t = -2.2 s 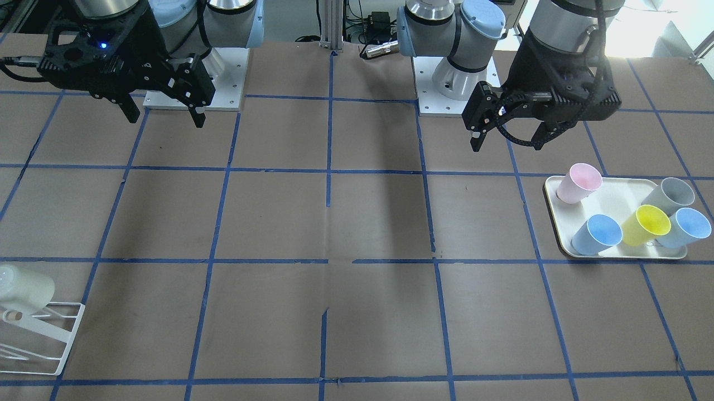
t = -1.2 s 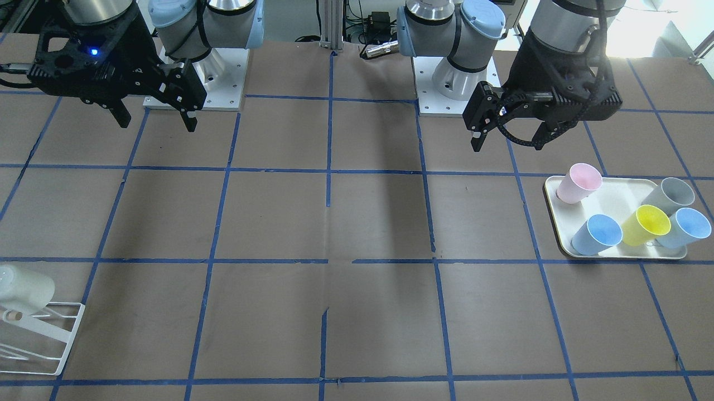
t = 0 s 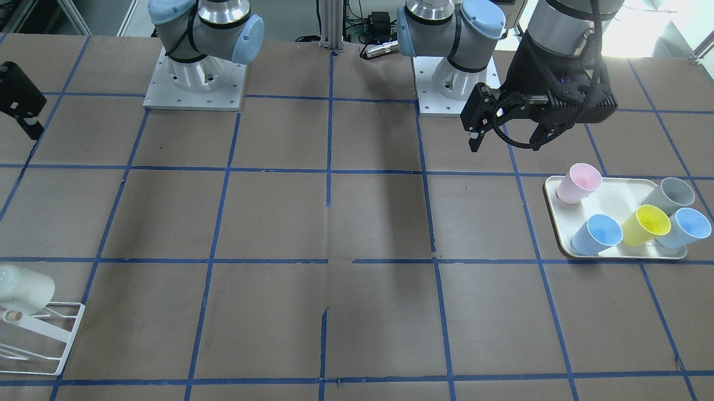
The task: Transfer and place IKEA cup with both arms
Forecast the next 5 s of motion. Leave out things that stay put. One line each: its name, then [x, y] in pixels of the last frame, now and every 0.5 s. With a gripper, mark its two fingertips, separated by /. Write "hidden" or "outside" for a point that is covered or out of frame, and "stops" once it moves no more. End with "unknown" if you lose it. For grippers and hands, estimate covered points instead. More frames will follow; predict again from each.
robot's right gripper: [41, 136]/outside [2, 154]/outside [5, 230]/outside [25, 267]/outside [32, 272]/outside [35, 274]/outside [42, 278]/outside [42, 279]/outside [36, 280]/outside [4, 263]/outside outside

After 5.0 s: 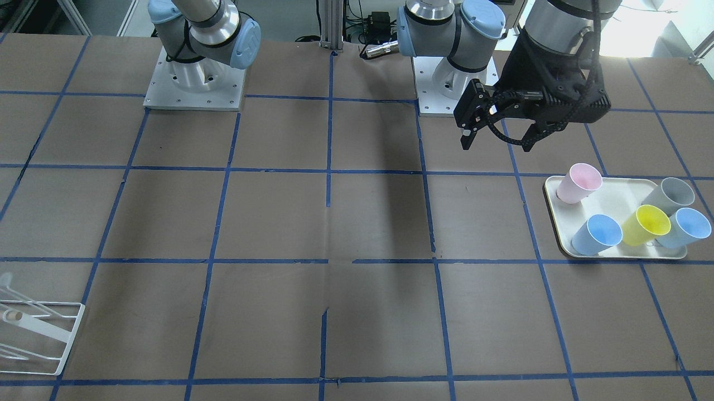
white plastic cup: hidden hidden [55, 155] [114, 149] [164, 134] [208, 111] [238, 95] [259, 85] [274, 78] stops
robot's left gripper: [519, 148]/[465, 147] [499, 149]/[452, 139] [473, 152]/[440, 133] [427, 152]/[415, 122] [383, 130]/[386, 87] [340, 123]/[343, 78] [323, 145]/[327, 104] [294, 133]/[299, 92] [285, 121]/[290, 81] [280, 108]/[283, 72] [280, 104]/[283, 77]
robot's right gripper: outside outside [70, 142]/[36, 143] [132, 138]/[107, 143] [181, 126]/[168, 134] [208, 102]/[204, 111] [237, 81]/[236, 92] [261, 71]/[259, 83] [268, 69]/[265, 81] stops

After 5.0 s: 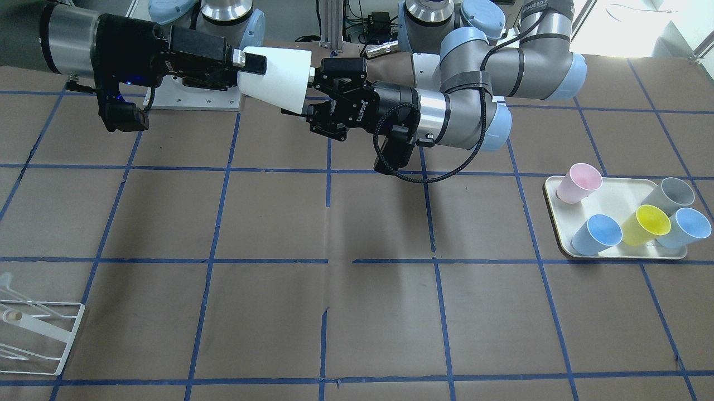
white plastic cup: [274, 78] [275, 75] [276, 71] [284, 76] [301, 94] [375, 146] [450, 199] [524, 182] [598, 162] [638, 158] [645, 164]
robot's left gripper: [280, 103]/[282, 78] [280, 93]/[280, 89] [280, 91]/[280, 88] [281, 90]/[281, 88] [314, 121]/[313, 120] [381, 186]/[380, 185] [463, 205]/[461, 205] [557, 187]/[555, 187] [635, 160]/[633, 160] [663, 163]/[661, 162] [666, 170]/[665, 170]
robot's right gripper: [268, 69]/[265, 81] [268, 69]/[265, 81] [263, 65]/[258, 82] [259, 68]/[255, 85] [229, 103]/[215, 115] [201, 127]/[167, 128] [210, 140]/[160, 134] [185, 139]/[128, 131] [184, 154]/[125, 147] [192, 154]/[133, 151] [192, 152]/[133, 149]

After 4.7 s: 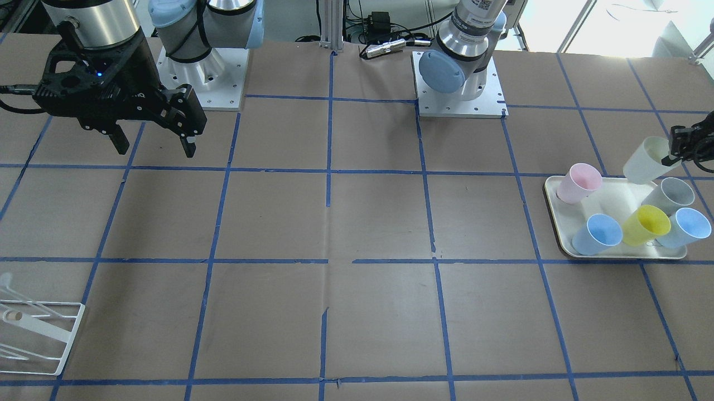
white plastic cup: [648, 160] [642, 167] [635, 174] [629, 181] [623, 183] [622, 186] stops
robot's left gripper: [666, 165]/[664, 164] [663, 175]/[661, 175] [652, 182]/[651, 181] [644, 184]/[642, 184] [636, 187]/[635, 186] [633, 189]/[632, 188] [640, 192]/[624, 187] [641, 193]/[624, 187] [655, 189]/[634, 183] [681, 183]/[649, 174] [683, 167]/[644, 158]

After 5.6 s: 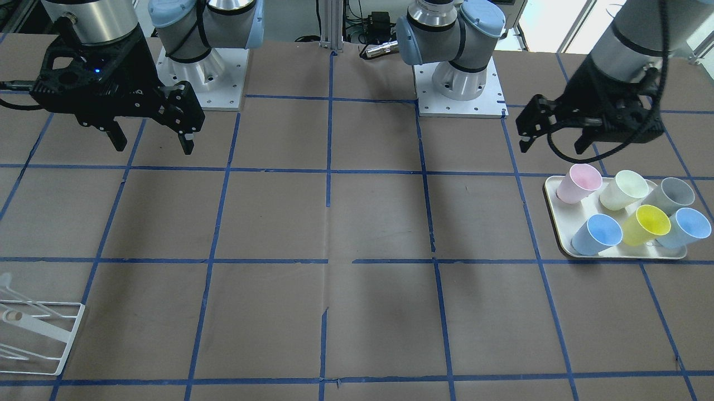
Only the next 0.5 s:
robot's left gripper: [577, 151]/[528, 149] [525, 154]/[472, 155]

